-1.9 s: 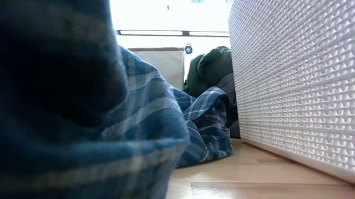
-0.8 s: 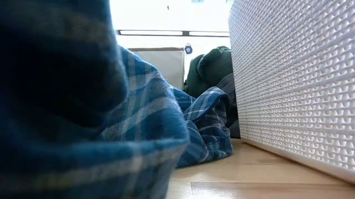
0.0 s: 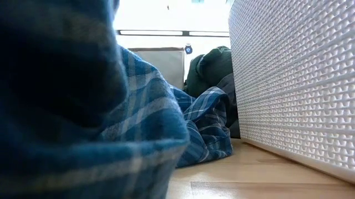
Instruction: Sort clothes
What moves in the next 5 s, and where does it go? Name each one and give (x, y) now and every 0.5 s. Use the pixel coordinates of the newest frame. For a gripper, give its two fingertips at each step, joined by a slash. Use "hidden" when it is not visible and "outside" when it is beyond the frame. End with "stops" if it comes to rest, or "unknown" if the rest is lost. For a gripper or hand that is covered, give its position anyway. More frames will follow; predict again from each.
blue plaid shirt: (92, 111) (96, 112) (99, 108) (99, 87) (153, 65) (61, 66) (105, 76) stops
white lace-trimmed garment: hidden hidden hidden (113, 51) (107, 43) (128, 64) (119, 105) stops
plain white cloth: hidden hidden hidden (101, 126) (93, 123) (97, 133) (100, 139) stops
black robot gripper: (75, 72)/(108, 72) (99, 92)/(114, 92) (108, 75)/(114, 75) outside outside outside outside outside (130, 15)/(139, 13) (131, 20)/(139, 18) (130, 31)/(140, 29)

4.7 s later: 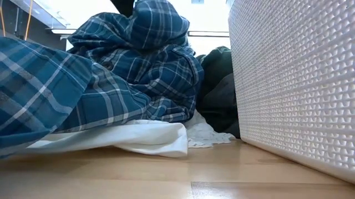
blue plaid shirt: (105, 77) (106, 78) (107, 79) (108, 80) (108, 80) (108, 80) (108, 79) (108, 78) (116, 73) (134, 63) (152, 52)
white lace-trimmed garment: (119, 105) (119, 105) (119, 105) (119, 105) (119, 105) (119, 105) (119, 105) (119, 105) (117, 104) (112, 102) (108, 100)
black robot gripper: (131, 23)/(140, 21) (129, 36)/(139, 34) (128, 49)/(139, 48) (126, 62)/(139, 61) outside outside outside outside outside outside outside

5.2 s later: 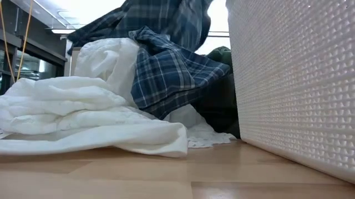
blue plaid shirt: (161, 47) (167, 63) (172, 73) (174, 74) (174, 74) (174, 74) (174, 74) (174, 76) (168, 67) (147, 48) (133, 60)
black robot gripper: outside outside (126, 42)/(133, 39) (125, 64)/(142, 60) (133, 48)/(143, 40) (146, 29)/(153, 18) (152, 34)/(170, 26) (159, 46)/(169, 43) (163, 44)/(166, 43) outside (133, 33)/(137, 32)

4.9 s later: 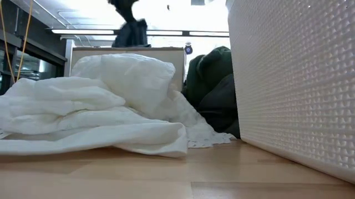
dark green garment: (215, 77) (215, 77) (215, 77) (215, 77) (215, 77) (215, 78) (214, 79) (214, 83) (215, 43) (175, 4) (179, 14)
black robot gripper: (131, 23)/(135, 22) (137, 61)/(143, 59) (144, 56)/(150, 48) (151, 39)/(157, 25) (158, 22)/(164, 3) (203, 43)/(213, 27) (200, 66)/(214, 59) (205, 76)/(210, 74) outside outside outside

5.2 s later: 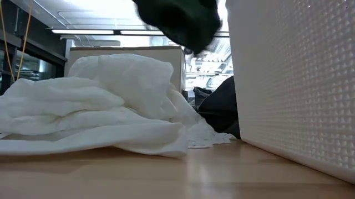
plain white cloth: (100, 139) (100, 139) (100, 139) (100, 139) (100, 139) (100, 140) (99, 140) (99, 140) (99, 140) (100, 144) (102, 150)
dark green garment: (180, 17) (156, 26) (125, 29) (139, 36) (126, 55) hidden hidden hidden hidden hidden hidden
black robot gripper: outside outside outside (136, 18)/(141, 15) (128, 54)/(134, 51) (127, 57)/(136, 52) (125, 61)/(138, 54) (127, 38)/(135, 25) (95, 32)/(99, 10) (84, 46)/(89, 29) (80, 68)/(87, 60)

